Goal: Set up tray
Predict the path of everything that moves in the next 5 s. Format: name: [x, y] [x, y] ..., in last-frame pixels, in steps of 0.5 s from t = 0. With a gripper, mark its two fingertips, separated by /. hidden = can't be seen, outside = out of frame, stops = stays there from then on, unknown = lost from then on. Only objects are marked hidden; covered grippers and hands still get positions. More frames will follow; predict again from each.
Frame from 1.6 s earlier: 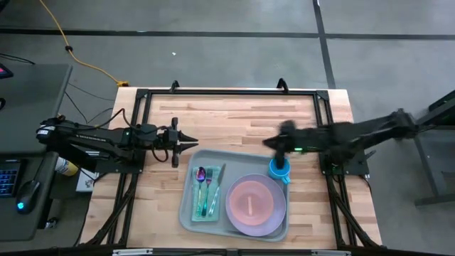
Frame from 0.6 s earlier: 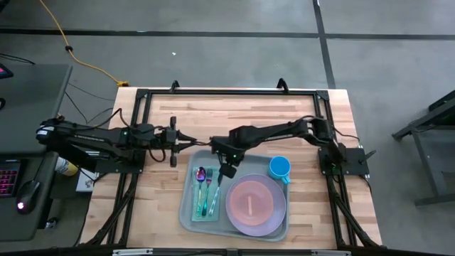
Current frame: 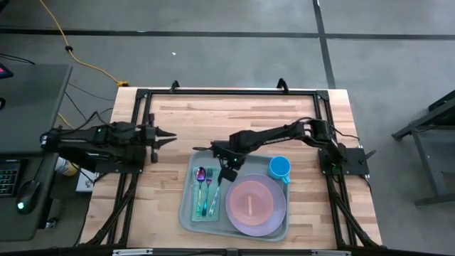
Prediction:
robot's left gripper: [177, 135]/[177, 139] [172, 134]/[172, 138] [172, 134]/[172, 138] [172, 134]/[172, 138] [172, 134]/[172, 138] [172, 134]/[172, 138] [172, 134]/[172, 138] [172, 134]/[172, 138] [172, 134]/[172, 139] [174, 141]/[174, 145] [182, 144]/[182, 148]
robot's right gripper: [233, 166]/[233, 166] [227, 167]/[227, 167] [227, 168]/[227, 168] [225, 168]/[225, 168] [219, 167]/[219, 167] [216, 168]/[216, 168] [214, 169]/[214, 169] [208, 168]/[208, 168] [218, 166]/[218, 166] [243, 153]/[243, 153] [281, 148]/[281, 148]

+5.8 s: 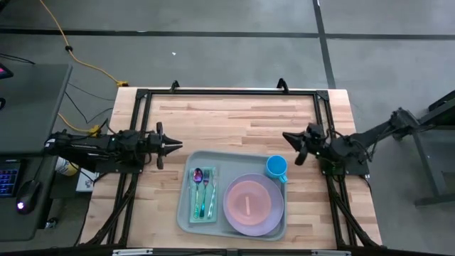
robot's right gripper: [283, 134]/[283, 134] [284, 128]/[284, 128] [288, 125]/[288, 125] [294, 120]/[294, 120] [292, 124]/[292, 124] [294, 125]/[294, 125] [289, 135]/[289, 135] [286, 141]/[286, 141] stops

